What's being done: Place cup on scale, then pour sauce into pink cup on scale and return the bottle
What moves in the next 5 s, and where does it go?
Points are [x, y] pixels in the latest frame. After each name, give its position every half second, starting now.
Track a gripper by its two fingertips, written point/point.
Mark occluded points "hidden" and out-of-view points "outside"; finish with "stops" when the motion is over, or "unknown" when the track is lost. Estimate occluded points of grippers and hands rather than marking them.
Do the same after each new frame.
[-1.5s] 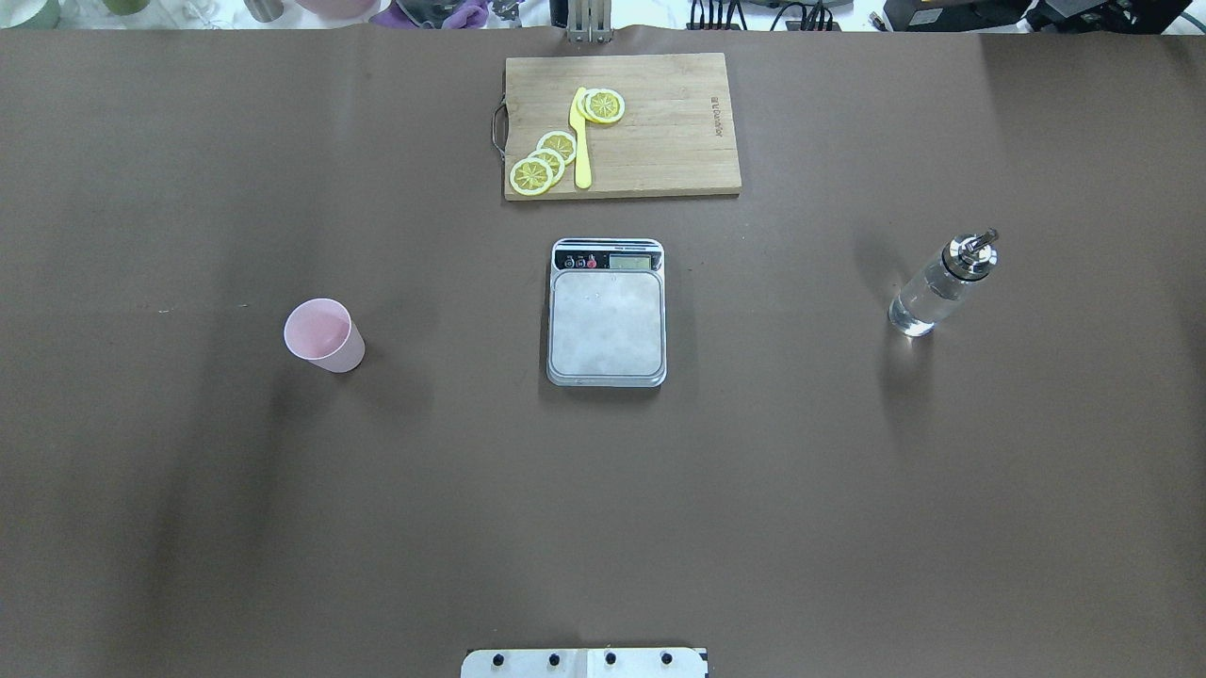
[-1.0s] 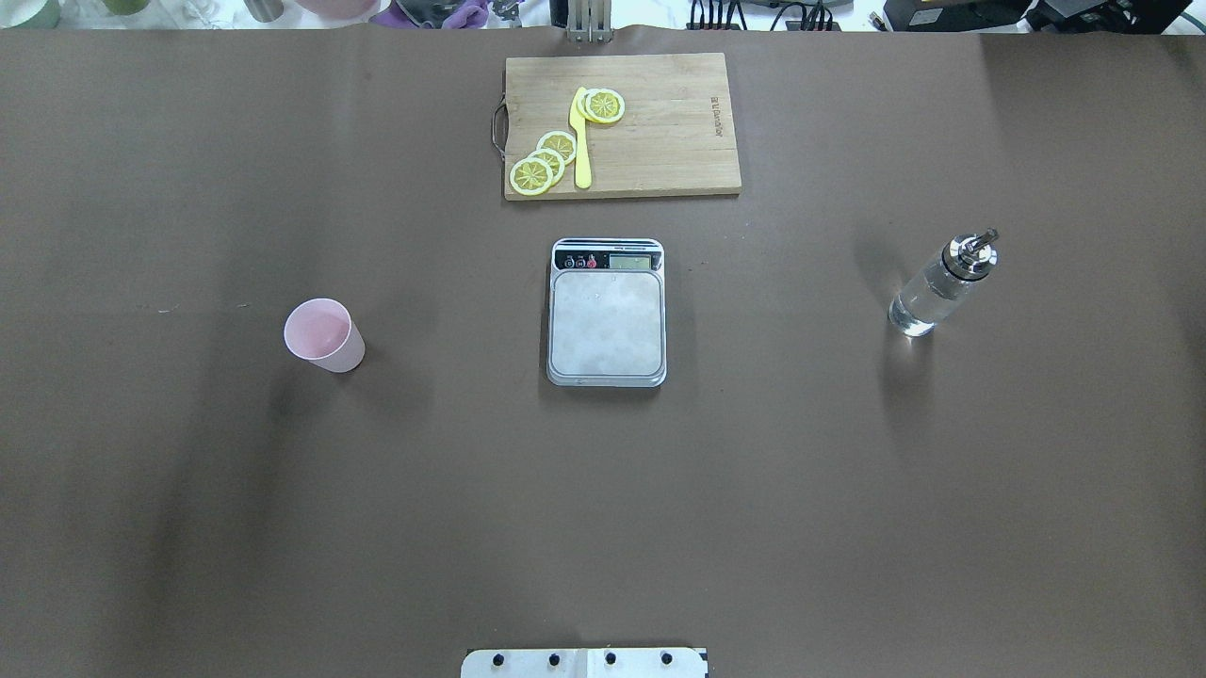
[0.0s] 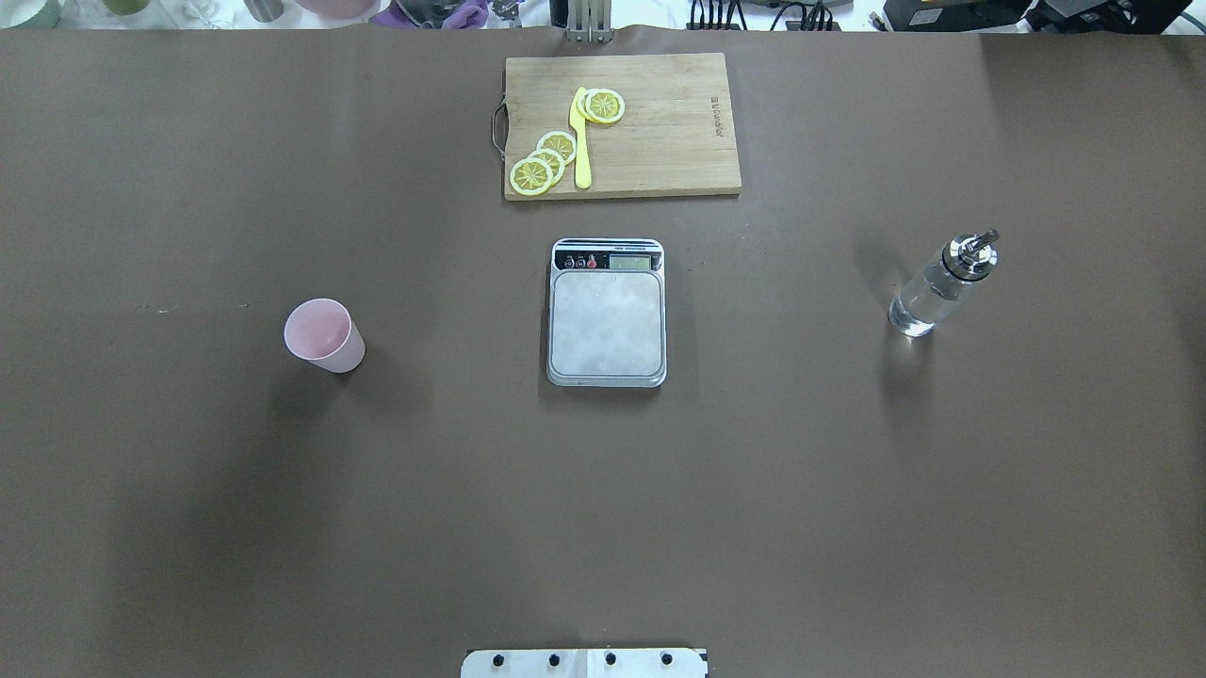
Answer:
robot's left gripper: outside outside outside/[79, 245] [120, 293]/[201, 289] [205, 310]/[282, 302] [222, 312]/[297, 303] [226, 318]/[300, 310] [243, 335]/[310, 328] [259, 345]/[315, 340] [277, 345]/[322, 340] [288, 346]/[315, 343]
robot's right gripper: outside outside outside outside outside outside outside outside [1202, 230]/outside [1163, 255]/[1201, 242] [1153, 257]/[1183, 230]

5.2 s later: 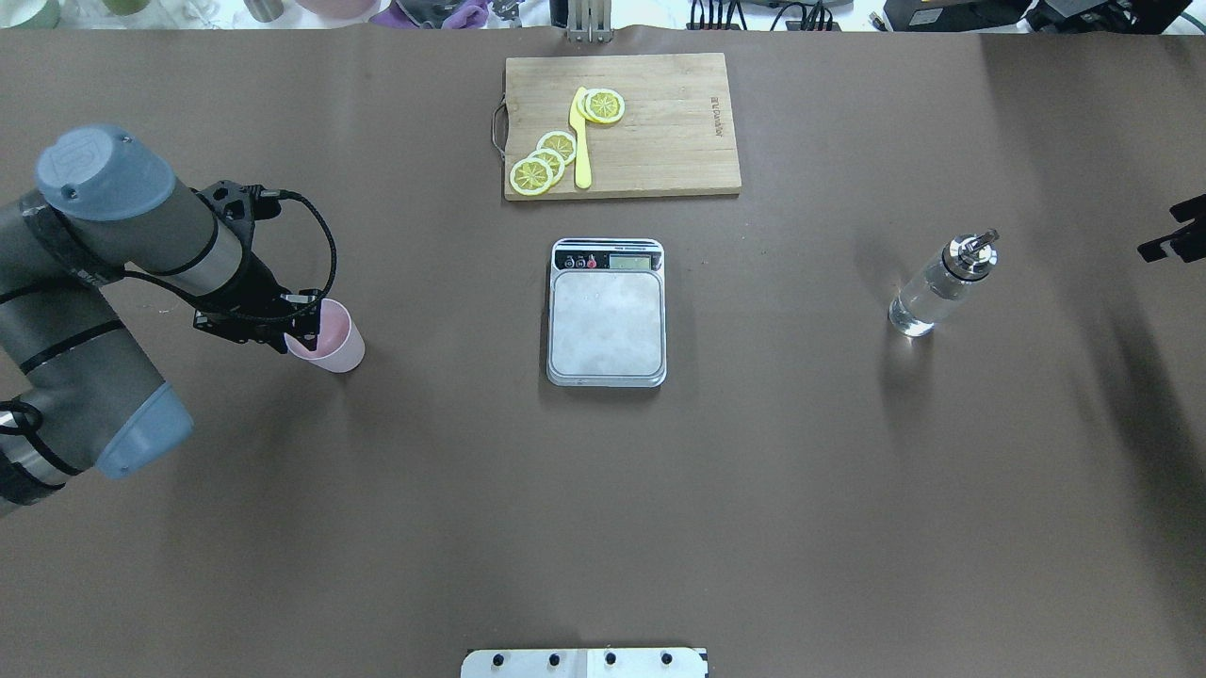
pink plastic cup: [324, 335] [327, 337] [336, 332] [349, 325] [405, 311] [462, 298] [512, 291] [554, 289] [584, 291] stops
robot's left gripper: [287, 347]/[314, 344] [295, 346]/[307, 345] [307, 341]/[309, 340] [330, 327]/[332, 327] [374, 311]/[376, 311] [435, 299]/[438, 299] [492, 290]/[494, 289] [528, 292]/[530, 291] [553, 294]/[555, 294] [554, 301]/[556, 300] [555, 301]/[565, 300]
robot's right gripper: [1143, 254]/[1173, 219] [1113, 248]/[1138, 200] [1077, 253]/[1097, 199] [1028, 276]/[1047, 222] [994, 295]/[1010, 242] [980, 301]/[994, 248] [966, 297]/[982, 244] [952, 298]/[968, 246] [932, 305]/[949, 255] [919, 310]/[937, 262] [912, 305]/[925, 270]

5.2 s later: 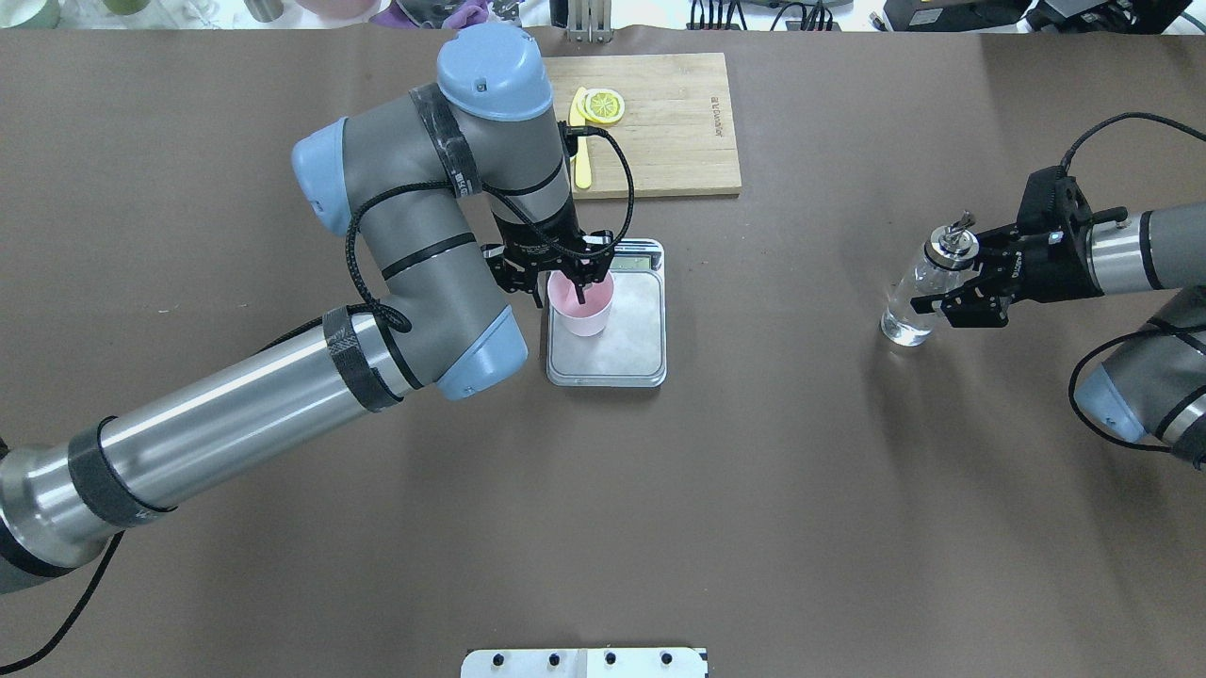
clear glass bottle with metal spout: [929, 284] [920, 270] [905, 250] [877, 218] [840, 190] [791, 190] [749, 203] [733, 220] [733, 226] [733, 250] [728, 277]
robot's left gripper: [546, 301]/[575, 299] [544, 300]/[585, 295] [535, 285]/[577, 280] [457, 266]/[500, 261] [247, 229]/[298, 224] [40, 214]/[111, 210] outside outside outside outside outside
robot's right gripper: [911, 305]/[924, 270] [907, 298]/[920, 263] [883, 270]/[899, 235] [858, 239]/[877, 207] [817, 210]/[840, 179] [775, 196]/[802, 163] [727, 232]/[748, 192] [717, 250]/[736, 206] [716, 253]/[739, 210] [716, 277]/[742, 233] [714, 303]/[740, 258]

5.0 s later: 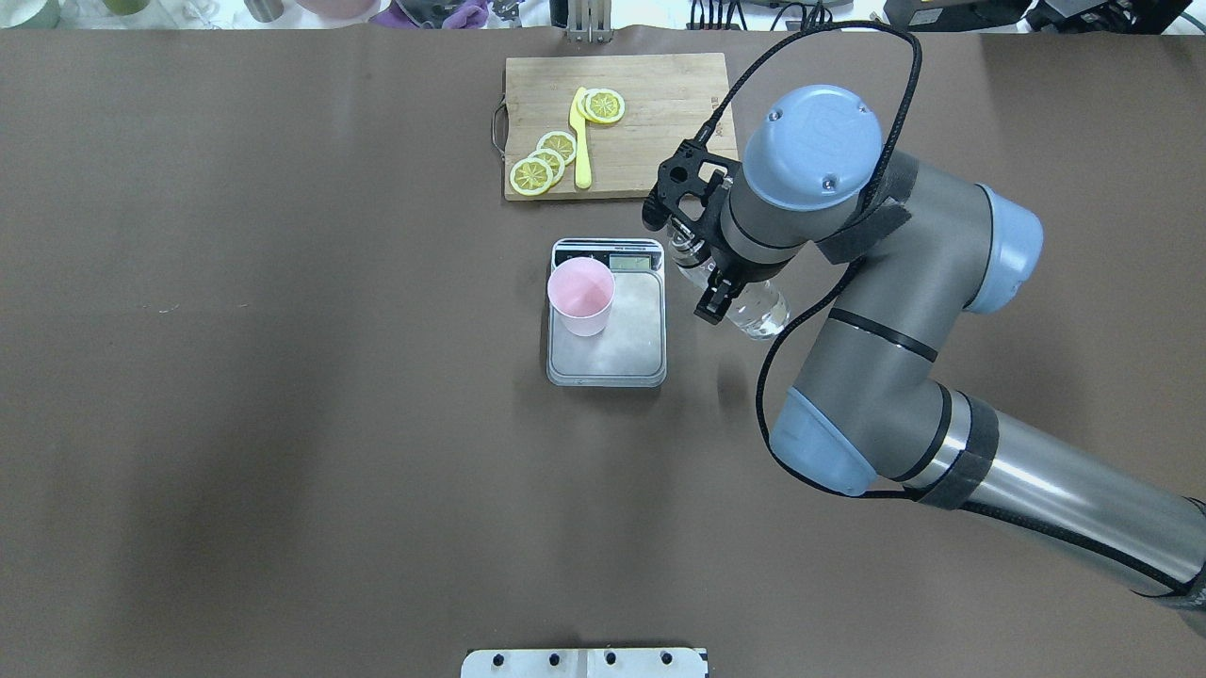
clear glass bottle with metal spout: [727, 279] [704, 279] [682, 279] hidden hidden hidden hidden hidden hidden [701, 286] [699, 281]
robot's right gripper: [713, 304]/[738, 259] [684, 299]/[709, 254] [674, 296]/[700, 251] [682, 315]/[707, 269] [702, 350]/[726, 303] [717, 362]/[740, 315] [724, 351]/[747, 304] [707, 332]/[730, 285] [701, 320]/[725, 273] [696, 312]/[720, 265] [693, 306]/[716, 258]

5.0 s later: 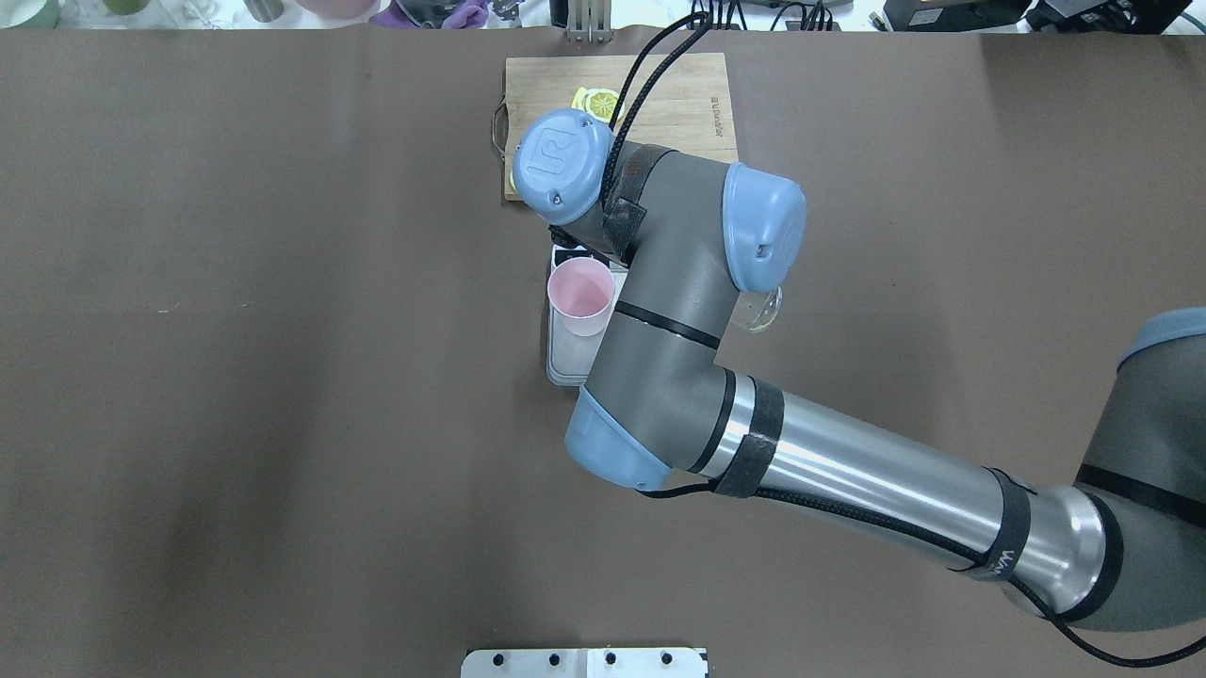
clear glass bottle with metal spout: [699, 281] [693, 274] [693, 272] [690, 287] [687, 308] [692, 313] [701, 309] stops
robot's right gripper: [692, 306]/[716, 258] [685, 298]/[708, 249] [688, 300]/[712, 251] [686, 313]/[709, 264] [682, 341]/[702, 291] [690, 343]/[710, 292] [702, 338]/[722, 286] stops

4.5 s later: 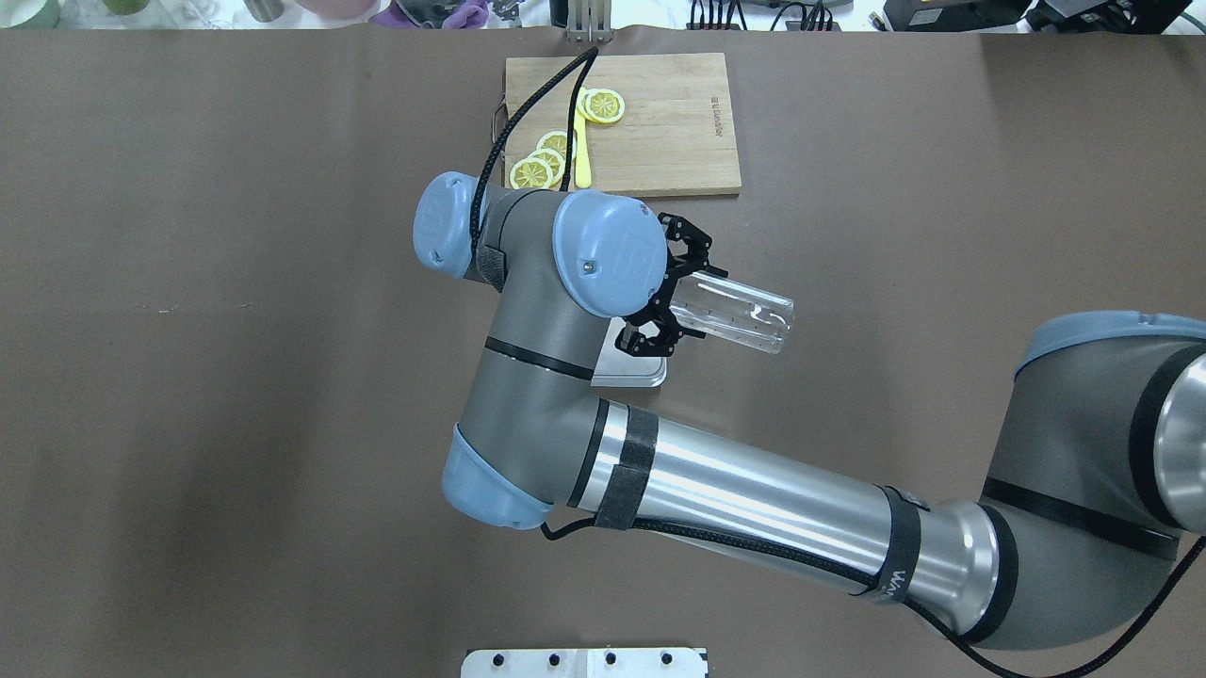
clear glass bottle with metal spout: [701, 299] [700, 302] [699, 304] [700, 294] [701, 280] [718, 259] [739, 238] [773, 219] [840, 208] [890, 204] [963, 210]
robot's right gripper: [701, 332]/[719, 280] [702, 337]/[720, 284] [702, 338]/[720, 285] [696, 327]/[715, 275] [694, 310]/[715, 258] [702, 294]/[727, 244] [715, 271]/[743, 221] [765, 250]/[795, 200] [833, 236]/[860, 183] [895, 240]/[915, 187] [949, 244]/[966, 192]

